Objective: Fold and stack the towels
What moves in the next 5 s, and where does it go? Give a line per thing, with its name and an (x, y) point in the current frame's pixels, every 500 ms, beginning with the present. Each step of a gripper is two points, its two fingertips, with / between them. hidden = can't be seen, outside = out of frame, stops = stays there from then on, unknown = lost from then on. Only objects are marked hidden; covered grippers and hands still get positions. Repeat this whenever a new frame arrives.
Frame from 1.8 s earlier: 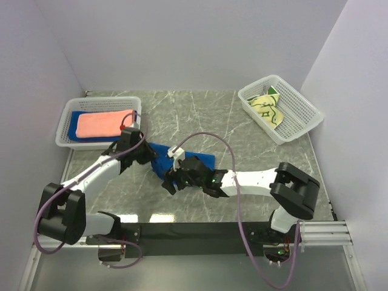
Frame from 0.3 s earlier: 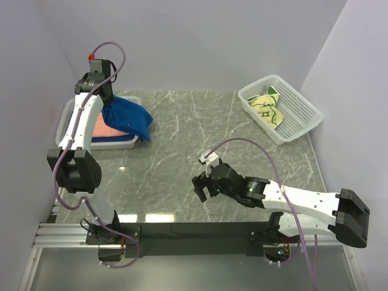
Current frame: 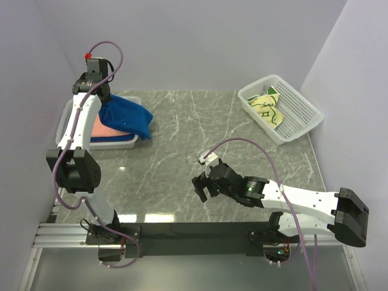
blue towel: (125, 116) (120, 115) (115, 117) (109, 122) (102, 124) stops
yellow and green patterned towel: (267, 107) (267, 107) (267, 107) (267, 107) (267, 107) (267, 107) (267, 107) (266, 107) (267, 103) (264, 106) (230, 141)
robot's left gripper: (98, 101)/(99, 101) (91, 100)/(91, 100) (86, 99)/(87, 99) (84, 111)/(85, 111) (69, 122)/(87, 121) (66, 110)/(88, 101) (121, 138)/(140, 133) (133, 148)/(152, 146) (134, 152)/(153, 149) (131, 152)/(150, 149) (129, 149)/(149, 146)
robot's right gripper: (195, 190)/(211, 177) (195, 189)/(210, 177) (196, 190)/(211, 177) (195, 190)/(210, 177) (196, 188)/(211, 175) (221, 137)/(242, 135) (264, 110)/(281, 117) (263, 113)/(277, 120) (267, 114)/(267, 114) (282, 79)/(282, 79) (239, 92)/(239, 92)

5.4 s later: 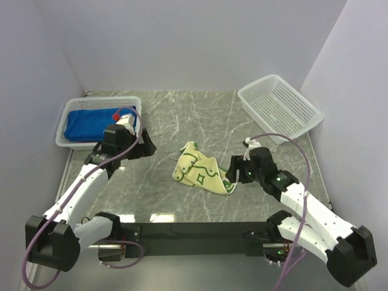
robot's left gripper: (137, 151)/(156, 148) (163, 176)/(181, 175) (178, 175)/(186, 174) (176, 144)/(178, 144) (165, 141)/(185, 140) (165, 173)/(178, 169) (175, 176)/(183, 173) (174, 177)/(183, 175) (173, 178)/(182, 176) (175, 177)/(175, 177) (176, 171)/(176, 171)
robot's right gripper: (225, 175)/(239, 173) (222, 184)/(233, 183) (216, 191)/(221, 190) (220, 162)/(220, 162) (224, 160)/(234, 162) (225, 177)/(233, 178) (225, 181)/(233, 181) (221, 180)/(226, 180) (222, 182)/(222, 182) (222, 182)/(222, 182) (222, 178)/(222, 178)

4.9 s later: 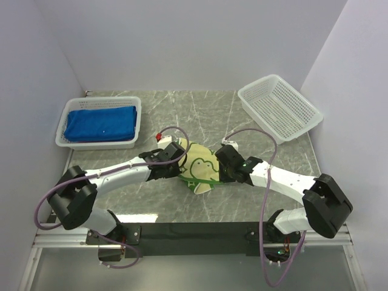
yellow and green patterned towel: (199, 165) (201, 166) (201, 166) (201, 166) (201, 166) (195, 143) (197, 100) (197, 97) (194, 128) (194, 152) (147, 160)
robot's left gripper: (176, 172)/(176, 172) (182, 169)/(183, 169) (177, 173)/(186, 170) (180, 169)/(188, 166) (178, 166)/(179, 166) (172, 98)/(172, 98) (167, 57)/(167, 57) (164, 65)/(164, 65) (160, 113)/(160, 113) (151, 129)/(152, 129) (133, 114)/(133, 114)
robot's right gripper: (222, 178)/(222, 178) (222, 180)/(222, 180) (222, 181)/(222, 181) (222, 182)/(222, 182) (223, 180)/(223, 180) (231, 112)/(231, 112) (234, 63)/(234, 63) (229, 74)/(229, 74) (227, 121)/(227, 121) (234, 141)/(234, 141) (253, 129)/(253, 129)

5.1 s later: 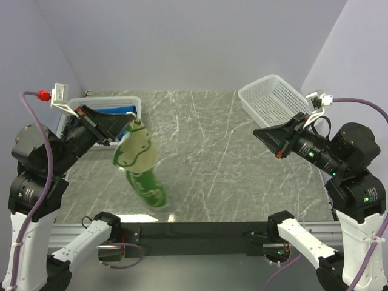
yellow and green patterned towel: (139, 161) (138, 155) (163, 157) (173, 162) (179, 167) (178, 167) (179, 163) (183, 150) (191, 126) (188, 150) (187, 149)
robot's left gripper: (133, 114)/(133, 113) (139, 118)/(139, 118) (174, 106)/(174, 106) (218, 132)/(218, 132) (213, 125)/(213, 125) (211, 123)/(211, 123) (204, 120)/(204, 120) (186, 87)/(186, 87) (164, 80)/(165, 80) (161, 99)/(161, 99) (180, 93)/(180, 93)
robot's right gripper: (253, 129)/(253, 129) (239, 142)/(240, 142) (218, 157)/(229, 152) (220, 158)/(231, 156) (210, 169)/(222, 165) (208, 165)/(216, 162) (213, 164)/(213, 164) (222, 119)/(222, 119) (229, 103)/(229, 103) (230, 119)/(230, 119) (225, 104)/(225, 104)

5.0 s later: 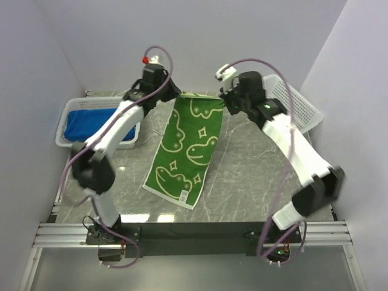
yellow and green patterned towel: (187, 149) (191, 144) (187, 153) (183, 159) (183, 161) (182, 164) (182, 165) stops
robot's left gripper: (179, 91)/(179, 91) (183, 93)/(184, 93) (173, 113)/(173, 113) (163, 143)/(163, 143) (156, 152)/(156, 152) (154, 172)/(154, 172) (154, 168)/(154, 168) (152, 162)/(152, 162) (149, 169)/(151, 169) (138, 169)/(152, 162) (153, 168)/(163, 164)
robot's right gripper: (226, 102)/(226, 102) (226, 107)/(226, 107) (217, 129)/(217, 129) (209, 158)/(209, 158) (202, 172)/(202, 172) (200, 188)/(200, 188) (200, 189)/(200, 189) (196, 186)/(196, 186) (196, 196)/(198, 193) (195, 199)/(199, 194) (207, 176)/(211, 175)

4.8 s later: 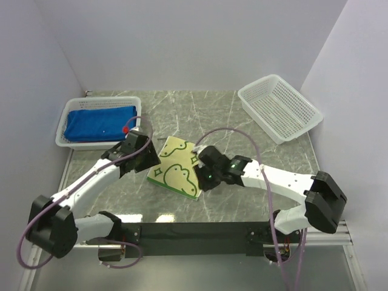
yellow and green patterned towel: (182, 168) (185, 167) (189, 168) (191, 169) stops
robot's left gripper: (148, 167)/(160, 162) (160, 177)/(168, 173) (175, 190)/(185, 185) (171, 150)/(176, 146) (172, 151)/(175, 148) (167, 139)/(176, 135) (146, 131)/(166, 127) (137, 138)/(158, 137) (137, 138)/(158, 138) (142, 143)/(162, 144) (157, 137)/(166, 139)
robot's right gripper: (200, 188)/(204, 185) (205, 162)/(209, 162) (210, 145)/(214, 146) (197, 136)/(200, 138) (202, 142)/(205, 145) (210, 128)/(214, 129) (217, 133)/(223, 131) (208, 143)/(215, 137) (209, 145)/(213, 141) (210, 145)/(211, 143) (211, 144)/(211, 144)

